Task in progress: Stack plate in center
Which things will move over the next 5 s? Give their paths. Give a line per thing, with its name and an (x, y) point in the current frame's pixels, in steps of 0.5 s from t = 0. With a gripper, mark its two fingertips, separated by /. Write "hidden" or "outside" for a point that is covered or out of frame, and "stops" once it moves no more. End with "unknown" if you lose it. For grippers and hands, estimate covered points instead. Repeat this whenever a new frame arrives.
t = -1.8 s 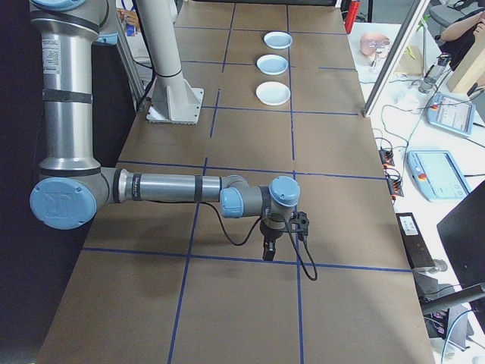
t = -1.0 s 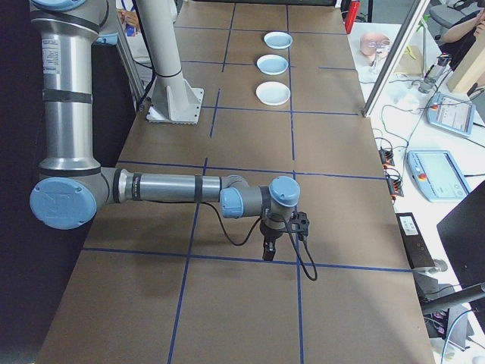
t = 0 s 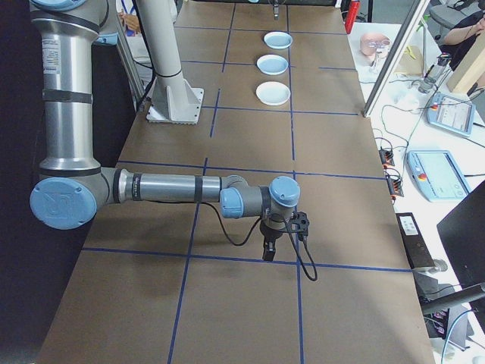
light blue plate: (278, 40) (278, 40) (278, 40) (278, 40) (278, 40) (277, 39) (275, 37) (277, 35) (281, 34) (285, 33) (283, 42)
right gripper: (276, 20)/(276, 17) (277, 25)/(277, 22) (277, 29)/(277, 26) (278, 34)/(278, 31) (277, 34)/(277, 32) (276, 33)/(276, 31) (274, 30)/(274, 29) (276, 29)/(276, 27) (280, 28)/(280, 26) (283, 27)/(283, 25) (280, 36)/(280, 35)

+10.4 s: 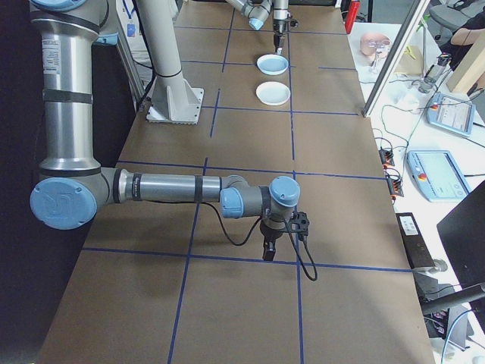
white plate: (273, 93) (273, 93) (273, 93) (273, 93) (274, 93) (276, 92) (278, 89) (280, 68) (278, 58) stops
right gripper: (278, 55)/(278, 51) (278, 63)/(278, 59) (274, 74)/(274, 70) (272, 81)/(272, 78) (271, 84)/(271, 81) (273, 82)/(273, 80) (274, 80)/(274, 78) (277, 59)/(277, 57) (276, 50)/(276, 48) stops

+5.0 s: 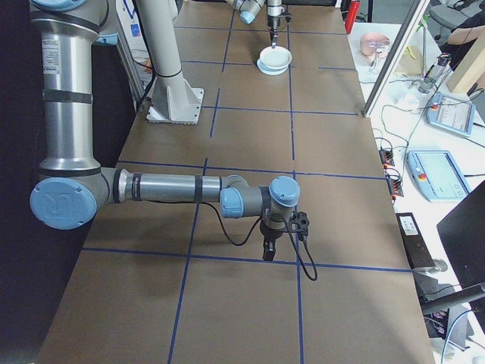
right gripper: (274, 49)/(274, 47) (274, 49)/(274, 47) (274, 49)/(274, 48) (274, 49)/(274, 48) (274, 50)/(274, 48) (274, 44)/(274, 42) (275, 36)/(275, 33) (276, 29)/(276, 26) outside outside outside

